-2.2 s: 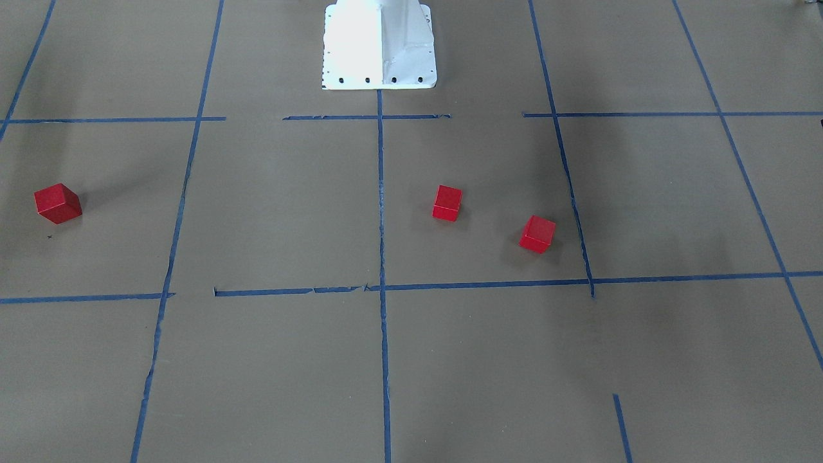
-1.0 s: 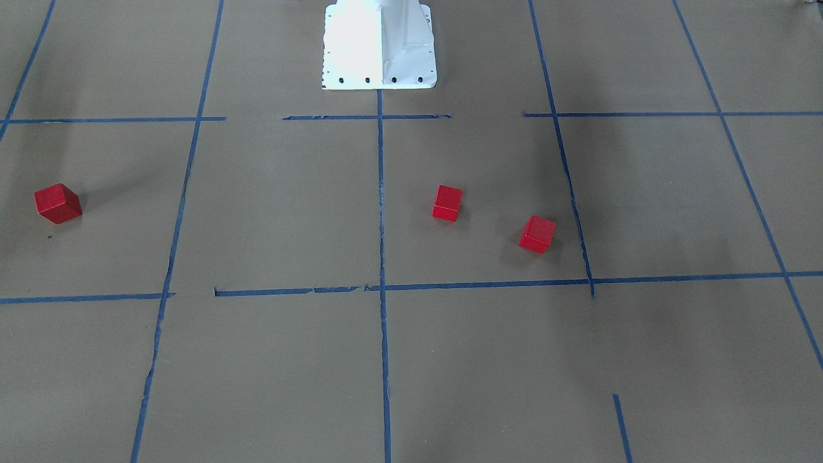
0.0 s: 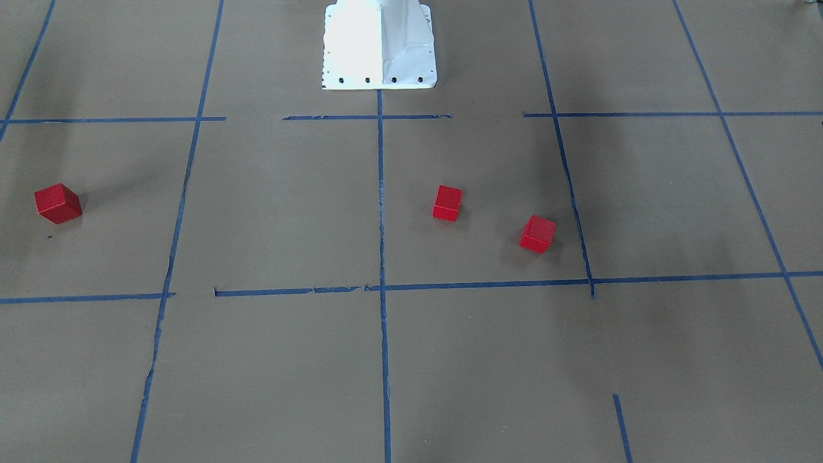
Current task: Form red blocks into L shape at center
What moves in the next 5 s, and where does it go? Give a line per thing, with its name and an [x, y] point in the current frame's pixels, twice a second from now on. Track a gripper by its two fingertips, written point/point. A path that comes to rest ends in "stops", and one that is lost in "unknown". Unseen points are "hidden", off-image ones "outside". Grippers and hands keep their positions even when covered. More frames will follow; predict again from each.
red block: [58, 203] [58, 203] [58, 203] [58, 203] [65, 201] [85, 195] [106, 188] [154, 179] [257, 165] [335, 158] [364, 165]
robot's right gripper: outside [25, 163]/outside [56, 180]/[5, 197] [64, 194]/[16, 211] [75, 195]/[28, 211] [80, 197]/[40, 212] [105, 189]/[77, 200] [225, 171]/[200, 179] [319, 157]/[293, 160] [372, 162]/[346, 164] [386, 170]/[361, 170]

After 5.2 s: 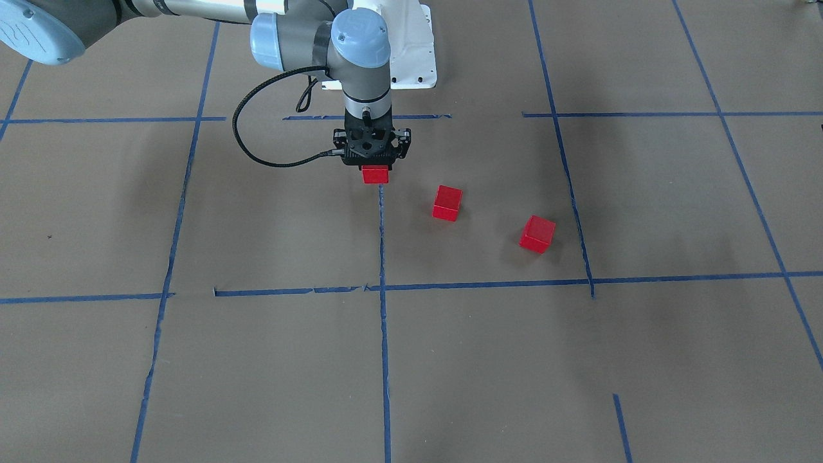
robot's left gripper: outside/[822, 127] outside/[822, 127] outside/[822, 127] outside/[822, 127] outside/[822, 127] outside/[822, 127] outside/[822, 126] outside/[802, 134] [752, 171]/[706, 152] [577, 172]/[538, 145] [512, 173]/[471, 150]
robot's right gripper: [389, 172]/[363, 172] [389, 172]/[365, 172] [390, 170]/[365, 170] [390, 168]/[366, 168] [391, 167]/[367, 167] [394, 165]/[364, 166] [401, 155]/[359, 158] [369, 147]/[323, 150] [316, 152]/[269, 157] [294, 152]/[247, 157] [293, 151]/[245, 156]

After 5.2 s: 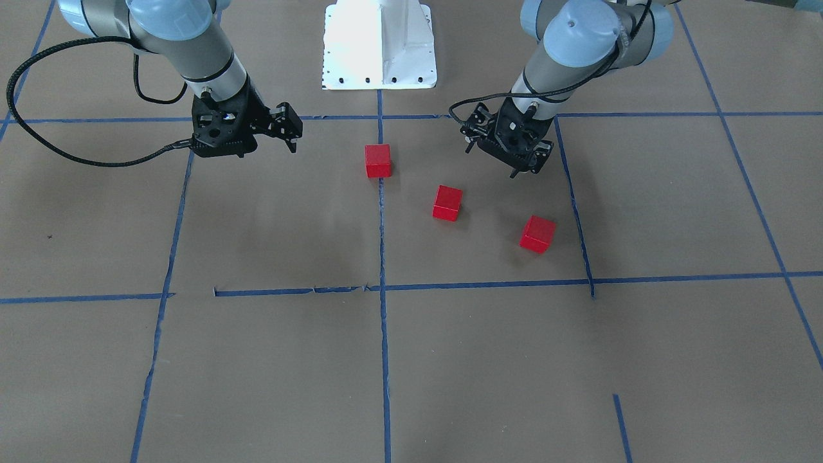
red block: [447, 203] [447, 203] [447, 203] [447, 203] [447, 203] [447, 203] [436, 205] [424, 206] [413, 204] [401, 194] [390, 185]
robot's left gripper: [507, 176]/[466, 155] [500, 178]/[458, 159] [489, 187]/[446, 171] [473, 200]/[430, 188] [465, 202]/[423, 192] [463, 204]/[426, 196] [457, 210]/[432, 205] [443, 215]/[417, 212] [408, 196]/[383, 196] [397, 187]/[372, 187] [393, 182]/[368, 182]
robot's right gripper: [290, 152]/[242, 156] [278, 154]/[230, 157] [248, 166]/[199, 167] stops

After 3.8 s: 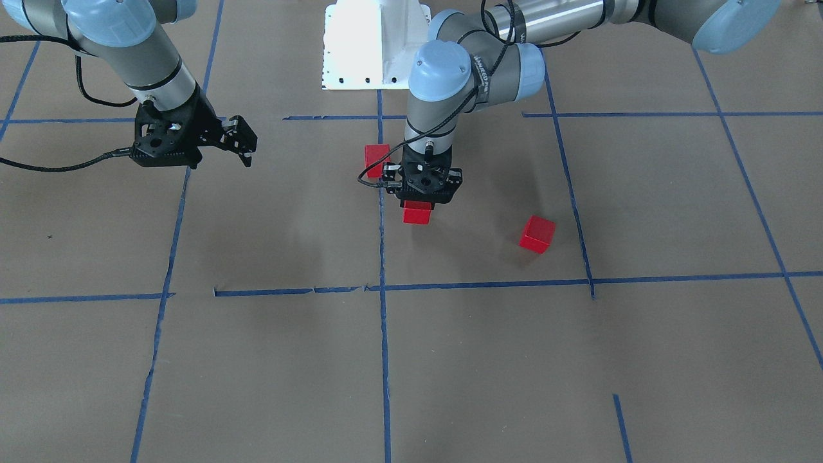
red block: [417, 207] [405, 198] [394, 188] [382, 179] stops
robot's left gripper: [420, 203]/[394, 202] [399, 189]/[374, 190] [394, 183]/[369, 183] [393, 180]/[368, 180] [392, 178]/[367, 178] [391, 177]/[366, 177] [392, 177]/[367, 177] [395, 176]/[362, 175] [402, 185]/[365, 183] [469, 221]/[431, 215] [518, 238]/[479, 228]

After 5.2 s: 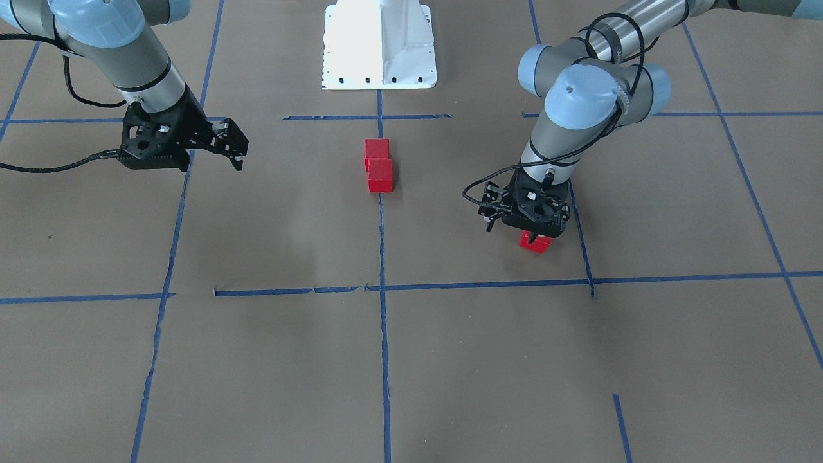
red block: [538, 234] [538, 234] [538, 234] [537, 234] [536, 234] [536, 234] [528, 230] [508, 217] [486, 203] [463, 189] [440, 176]
robot's left gripper: [530, 241]/[492, 230] [543, 244]/[504, 234] [546, 245]/[507, 235] [562, 244]/[521, 234] [565, 243]/[523, 233] [558, 243]/[517, 233] [544, 241]/[518, 235] [526, 221]/[500, 223] [488, 194]/[469, 208] [447, 174]/[438, 193] [440, 165]/[438, 186]

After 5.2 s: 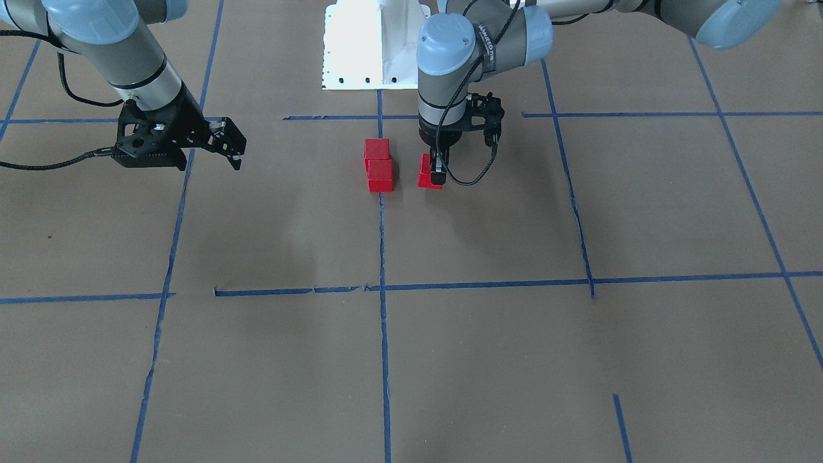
red block: [432, 171] [426, 171] [420, 172] [414, 172] [411, 173] [408, 173] stops
robot's left gripper: [438, 163]/[437, 184] [428, 162]/[431, 183] [421, 165]/[426, 186] [415, 162]/[420, 183] [411, 163]/[416, 184] [409, 163]/[414, 184] [409, 164]/[413, 185] [405, 165]/[409, 186] [405, 164]/[409, 187] [404, 155]/[411, 192] [402, 142]/[402, 180]

